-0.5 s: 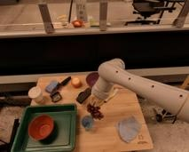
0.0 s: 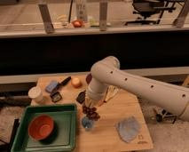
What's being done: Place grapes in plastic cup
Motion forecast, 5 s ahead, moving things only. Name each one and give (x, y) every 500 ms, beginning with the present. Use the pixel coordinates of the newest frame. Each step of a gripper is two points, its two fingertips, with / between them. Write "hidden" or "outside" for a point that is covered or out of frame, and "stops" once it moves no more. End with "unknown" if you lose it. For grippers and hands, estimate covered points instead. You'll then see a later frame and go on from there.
bunch of dark red grapes: (91, 112) (89, 114) (87, 116) (87, 114) (87, 108) stops
blue plastic cup: (88, 123) (88, 123) (88, 123) (86, 122) (82, 119) stops
robot's right gripper: (90, 105)/(89, 105) (91, 109)/(84, 107) (97, 111)/(76, 105) (98, 110)/(75, 105) (98, 110)/(75, 104) (98, 109)/(75, 104) stops

